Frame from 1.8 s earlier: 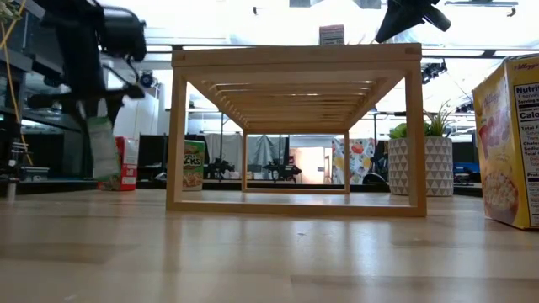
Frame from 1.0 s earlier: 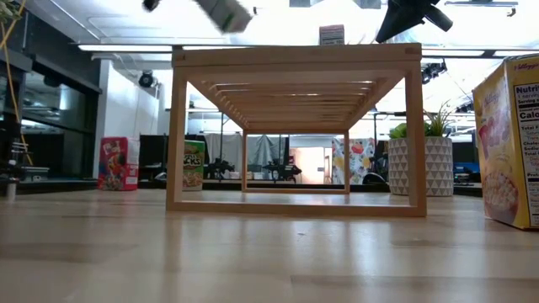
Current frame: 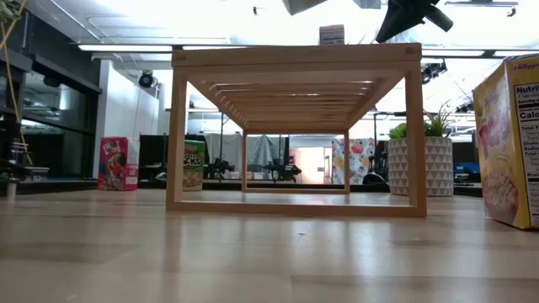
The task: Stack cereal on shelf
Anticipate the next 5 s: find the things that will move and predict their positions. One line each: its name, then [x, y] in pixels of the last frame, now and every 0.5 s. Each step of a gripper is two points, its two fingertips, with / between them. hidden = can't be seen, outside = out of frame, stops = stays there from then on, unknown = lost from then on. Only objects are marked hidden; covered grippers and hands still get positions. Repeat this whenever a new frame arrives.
green Apple Jacks cereal box: [302, 1] [325, 14] [333, 18] [335, 19] [335, 19] [335, 19] [336, 19] [337, 19] [339, 18] stops
robot's left gripper: outside [317, 9]/outside [325, 12]/outside [329, 9]/outside outside outside [295, 35]/[295, 35] [318, 30]/[318, 30] [321, 25]/[321, 25] [322, 9]/[322, 9] [312, 14]/[312, 14]
robot's right gripper: [378, 42]/[378, 42] [377, 42]/[377, 42] [377, 42]/[377, 42] [377, 41]/[377, 41] [375, 40]/[375, 40] [400, 7]/[400, 7] outside outside [369, 18]/[369, 18] [365, 22]/[365, 22] [364, 22]/[364, 22]

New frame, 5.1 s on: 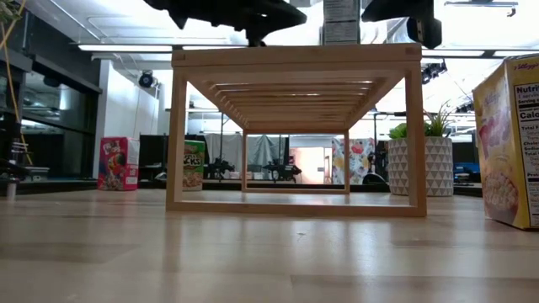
red Froot Loops cereal box: [118, 163] [118, 163] [118, 163] [118, 163] [118, 163] [118, 163] [118, 163] [118, 163] [118, 163] [119, 153] [120, 140]
robot's left gripper: [305, 18]/[305, 18] outside outside [166, 63]/[171, 59] [120, 102]/[123, 104] [128, 122]/[120, 126] [127, 133]/[115, 136] [122, 142]/[112, 143] [124, 143]/[113, 143] [123, 143]/[116, 144] [118, 124]/[112, 126]
robot's right gripper: [365, 21]/[365, 21] outside outside outside outside outside/[369, 6] outside/[370, 9] stops

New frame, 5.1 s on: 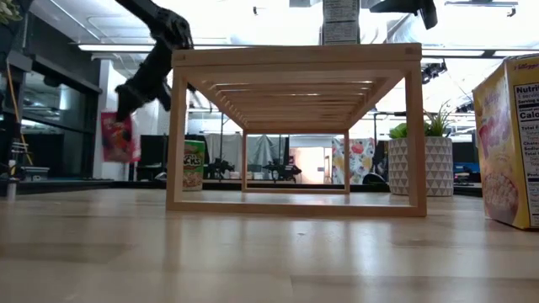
red Froot Loops cereal box: [120, 137] [190, 68] [243, 9] [253, 8] [258, 20] [252, 13] [219, 11] [211, 26] [195, 62] [151, 123] [109, 173]
robot's left gripper: [123, 116]/[119, 119] [185, 59]/[186, 61] outside [241, 1]/outside [240, 18]/[239, 11] [235, 10]/[234, 1] outside [188, 25]/[186, 14] [203, 38]/[199, 30] [210, 38]/[204, 28] [206, 28]/[202, 15]
robot's right gripper: outside/[370, 11] outside/[370, 11] outside/[370, 12] outside/[371, 12] [365, 2]/[370, 16] [362, 5]/[367, 19] stops

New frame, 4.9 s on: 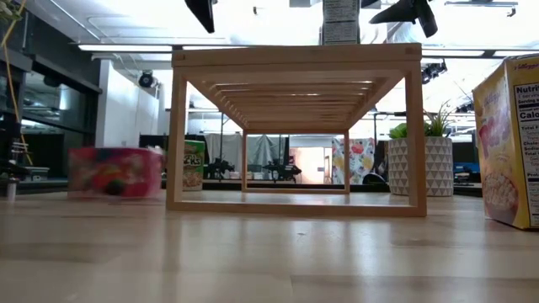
red Froot Loops cereal box: [115, 173] [84, 173] [84, 173] [84, 173] [84, 173] [84, 173] [84, 173] [127, 97] [171, 21] [230, 17] [268, 27]
robot's left gripper: [211, 33]/[207, 21] [158, 54]/[154, 43] [99, 129]/[78, 129] [104, 141]/[81, 142] [101, 155]/[78, 155] [90, 173]/[64, 173] [84, 178]/[62, 178] [96, 145]/[81, 143] [177, 31]/[181, 21] [248, 5]/outside [269, 40]/[278, 28]
robot's right gripper: [361, 8]/[367, 22] [361, 8]/[367, 22] [361, 8]/[367, 22] [357, 14]/[364, 28] [356, 15]/[363, 29] [356, 15]/[363, 29] [356, 15]/[363, 29] [356, 15]/[363, 29] outside stops

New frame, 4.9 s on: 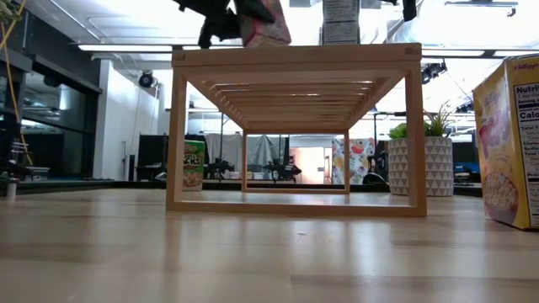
red Froot Loops cereal box: [264, 24] [286, 35] [291, 40] stops
robot's left gripper: [264, 32]/[272, 20] [287, 60]/[298, 52] [291, 75]/[305, 66] [293, 71]/[310, 59] [282, 36]/[298, 20] [235, 13]/[245, 2] [265, 73]/[265, 73] [275, 69]/[275, 69] [276, 64]/[276, 64] [274, 52]/[274, 52] [275, 49]/[275, 49]

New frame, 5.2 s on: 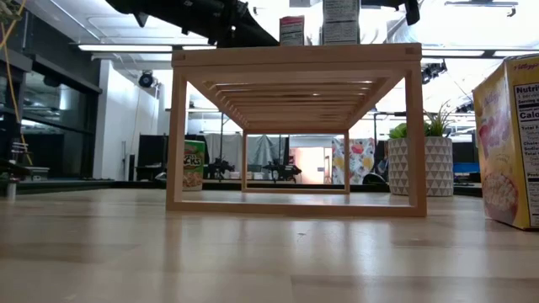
robot's left gripper: [277, 44]/[277, 44] [279, 39]/[279, 39] [281, 23]/[281, 23] [297, 51]/[297, 51] [300, 57]/[300, 57] [302, 51]/[302, 51] [303, 50]/[303, 50] [265, 14]/[265, 14] [279, 64]/[279, 64] [281, 59]/[281, 59] [286, 62]/[286, 62]

